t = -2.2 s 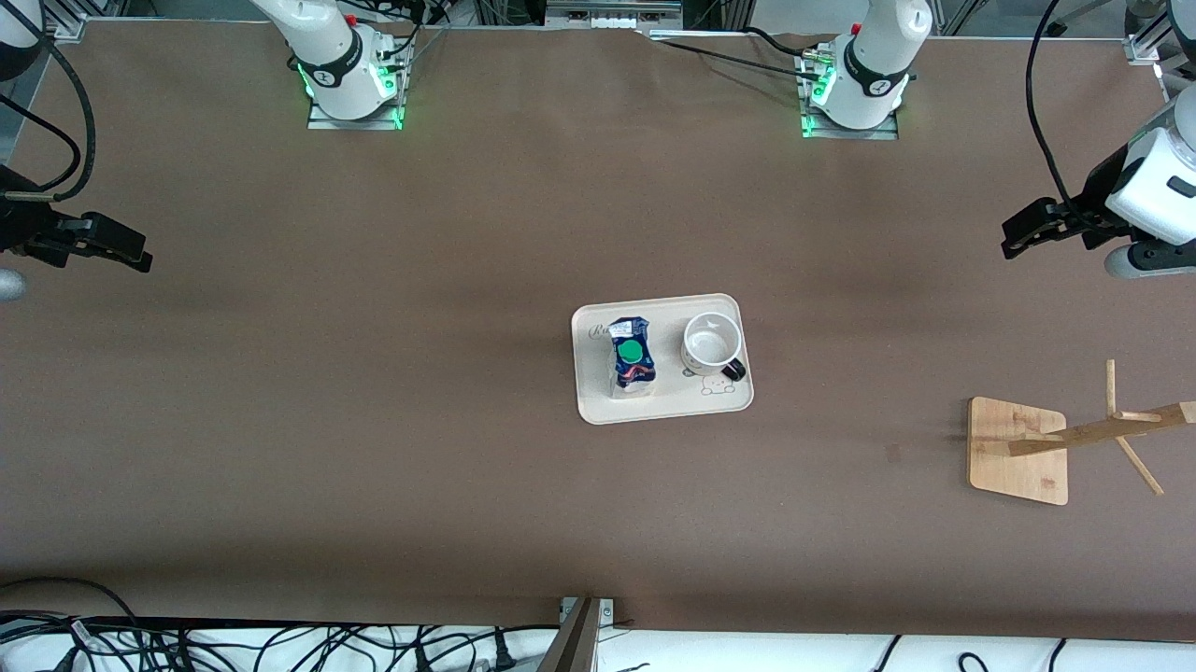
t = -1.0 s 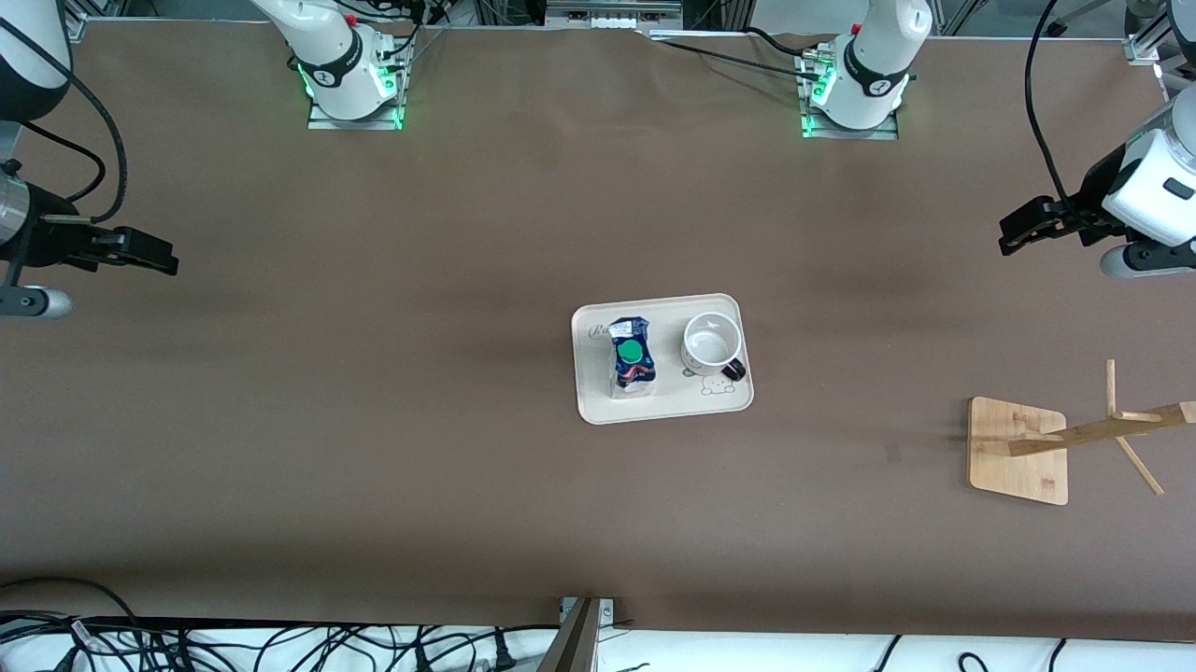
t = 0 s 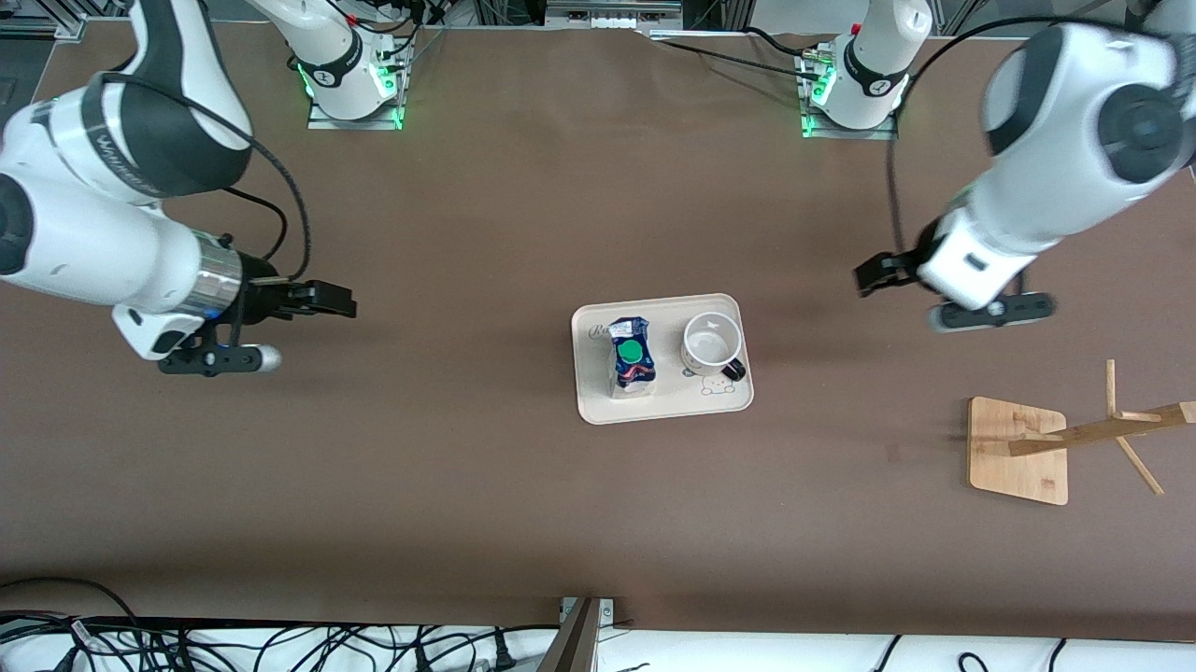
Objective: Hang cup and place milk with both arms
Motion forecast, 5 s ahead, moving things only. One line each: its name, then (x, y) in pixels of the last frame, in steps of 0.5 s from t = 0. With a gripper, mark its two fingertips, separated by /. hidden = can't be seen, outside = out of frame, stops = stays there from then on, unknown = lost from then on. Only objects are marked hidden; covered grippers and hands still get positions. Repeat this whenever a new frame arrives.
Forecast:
white smiley mug: (712, 345) (712, 345) (712, 345) (712, 345) (710, 342) (761, 338) (870, 333) (979, 328) (1044, 338) (1076, 365) (1089, 380)
robot's left gripper: (862, 290)/(924, 282) (779, 329)/(832, 317) (742, 341)/(787, 324) (719, 337)/(757, 323) (724, 324)/(736, 320) (750, 329)/(753, 327) (934, 306)/(937, 305) (1037, 306)/(1040, 305) (1085, 314)/(1089, 314) (1113, 354)/(1117, 354) (1118, 365)/(1122, 366)
robot's right gripper: (292, 314)/(351, 312) (308, 327)/(365, 328) (357, 328)/(414, 333) (388, 322)/(445, 329) (396, 319)/(452, 328) (424, 315)/(479, 328) (482, 296)/(538, 307) (556, 276)/(617, 271) (578, 299)/(639, 287) (587, 337)/(645, 326) (589, 351)/(646, 340)

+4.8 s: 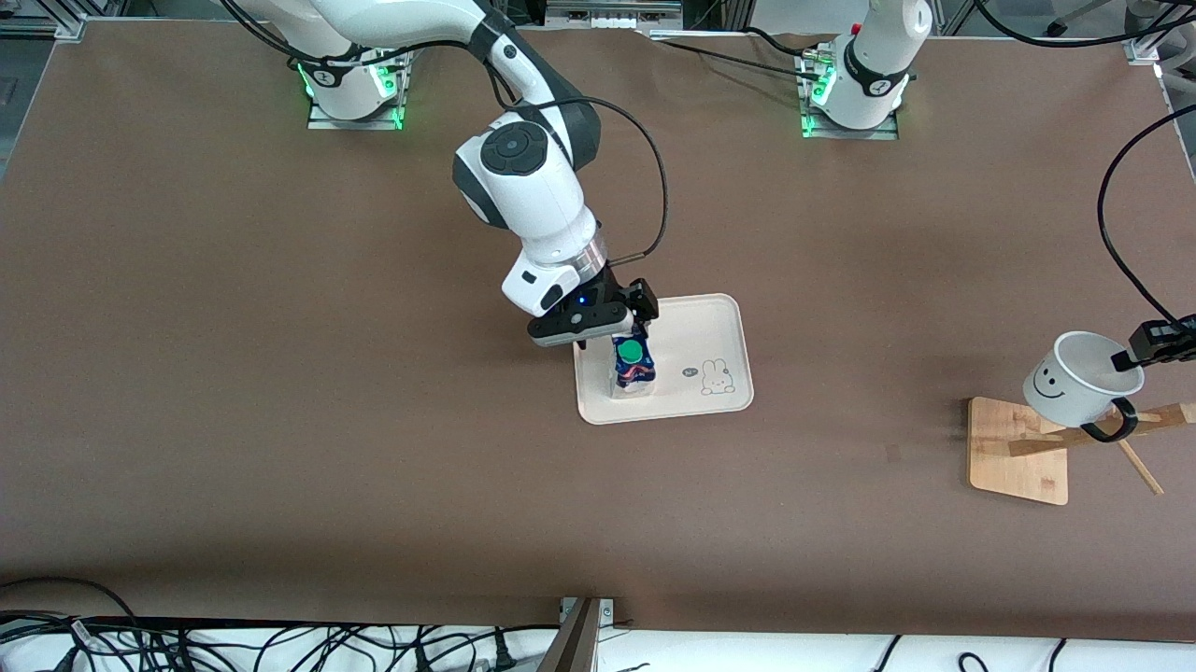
white smiley mug: (1084, 381) (1097, 378) (1110, 375) (1108, 397) (1106, 444) (1096, 434) (1093, 414) stops
blue and white milk carton: (632, 355) (632, 355) (632, 355) (632, 355) (632, 355) (628, 355) (624, 344) (492, 330) (350, 317) (244, 309) (246, 339)
robot's left gripper: (1117, 364)/(1121, 364) (1133, 363)/(1137, 364) (1147, 360)/(1151, 361) (1147, 360)/(1151, 361) (1119, 360)/(1154, 367) (1108, 341)/(1168, 355) (1017, 298)/(1090, 304) (999, 260)/(1073, 267) (991, 236)/(1065, 242) (995, 239)/(1068, 244) (1002, 245)/(1075, 245)
robot's right gripper: (585, 346)/(643, 336) (600, 351)/(657, 340) (589, 343)/(646, 334) (595, 354)/(651, 345) (600, 357)/(653, 349) (621, 356)/(639, 354) (623, 343)/(641, 340) (475, 309)/(497, 308) (310, 326)/(331, 326) (221, 319)/(235, 319) (230, 348)/(242, 349)

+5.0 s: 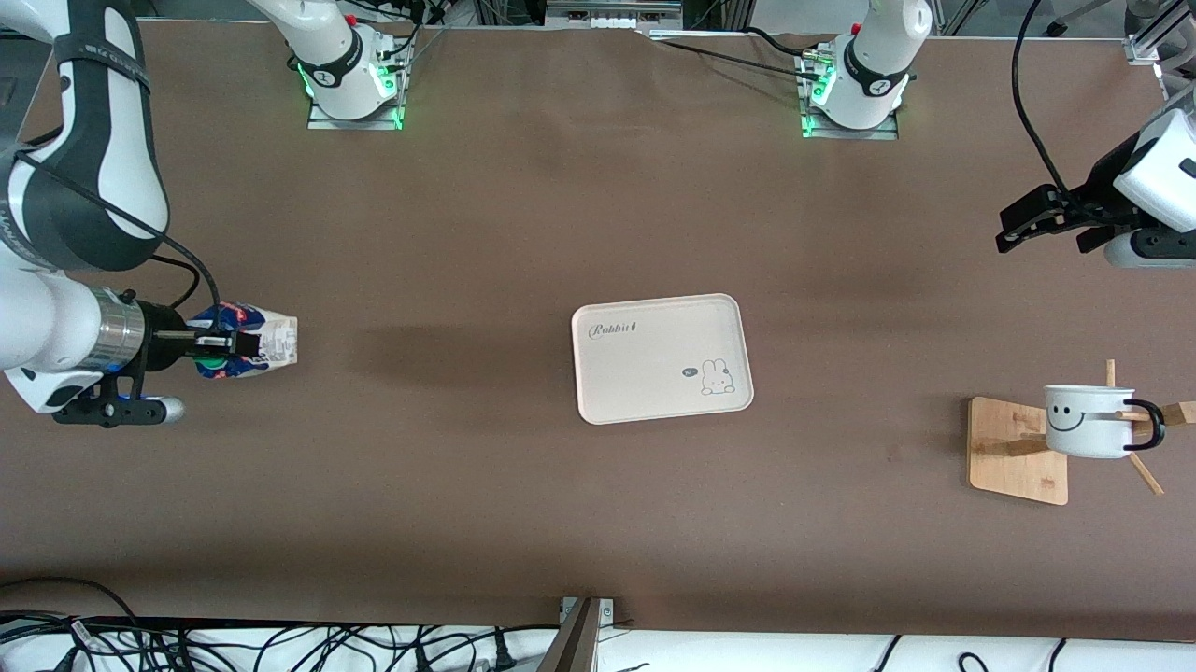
blue and white milk carton: (247, 340) (265, 364) (262, 374) (282, 374) (299, 373) stops
robot's right gripper: (231, 349)/(242, 349) (250, 375)/(261, 375) (248, 382)/(258, 381) (247, 386)/(257, 384) (280, 377)/(289, 375) (275, 375)/(284, 373) (265, 376)/(287, 370) (244, 378)/(287, 366) (204, 354)/(254, 338) (109, 312)/(177, 294) (52, 281)/(130, 268)

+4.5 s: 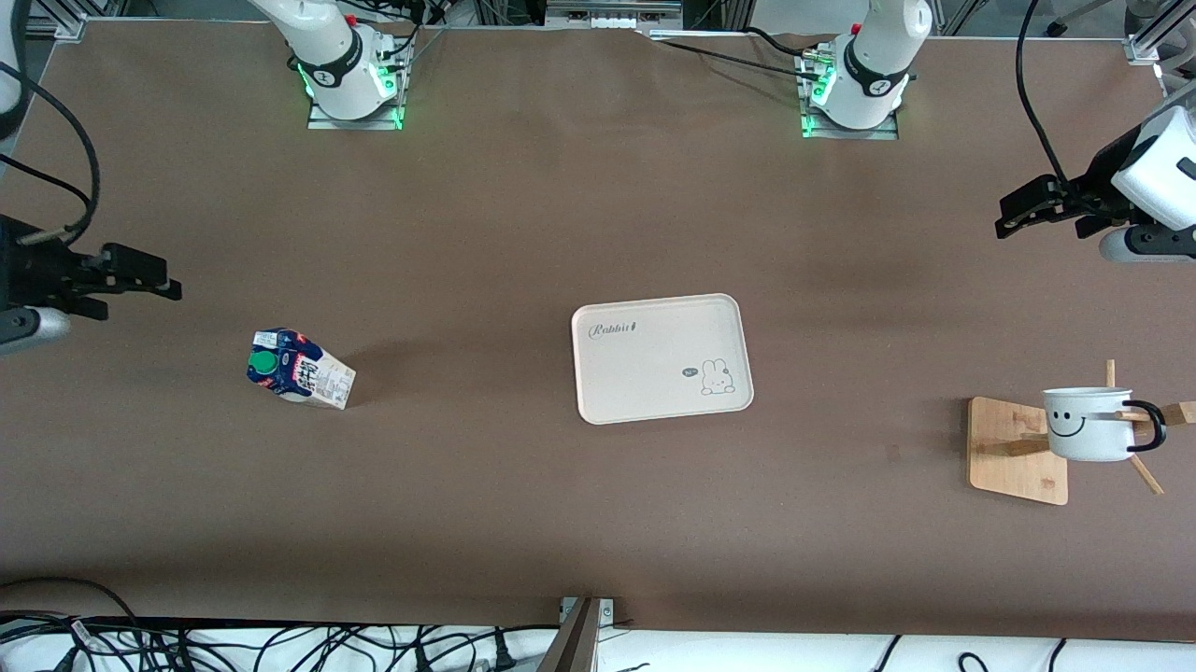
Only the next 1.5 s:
robot's right gripper: (107, 310)/(175, 292) (50, 282)/(129, 269) (23, 268)/(105, 262) (34, 242)/(115, 236)

